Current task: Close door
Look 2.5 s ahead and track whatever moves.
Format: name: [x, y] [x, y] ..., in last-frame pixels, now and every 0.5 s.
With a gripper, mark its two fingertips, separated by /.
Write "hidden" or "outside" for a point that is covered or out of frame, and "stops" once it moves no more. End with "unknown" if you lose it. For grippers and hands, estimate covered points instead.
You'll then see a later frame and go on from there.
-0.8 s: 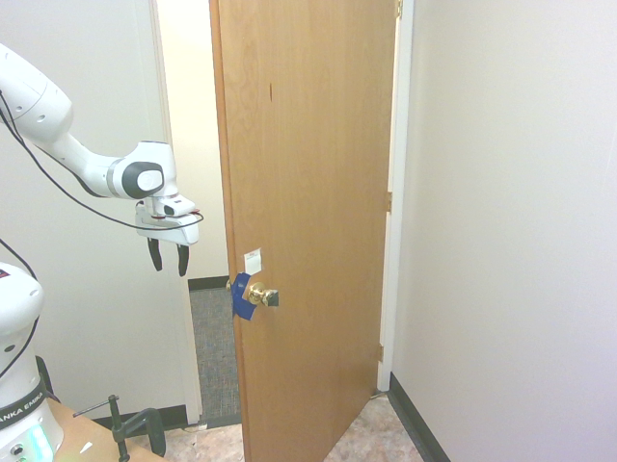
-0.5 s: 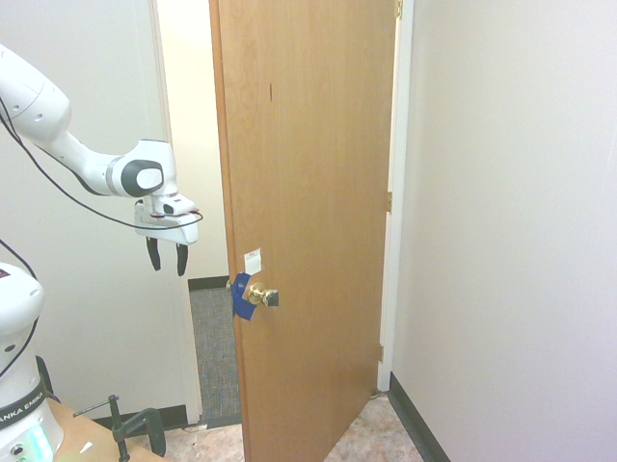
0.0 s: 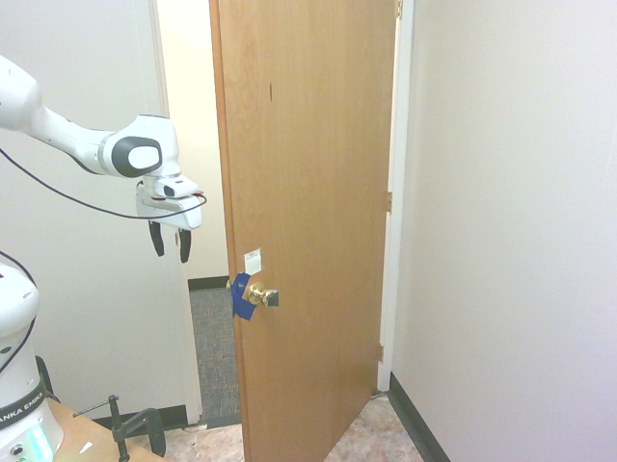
wooden door: [308, 214] [308, 214] [308, 214] [305, 212] [292, 202] [282, 194]
robot gripper: [161, 255]/[184, 262] [196, 257]/[218, 267] [232, 260]/[251, 273] [253, 259]/[271, 274] [219, 246]/[238, 255] [191, 236]/[212, 241]

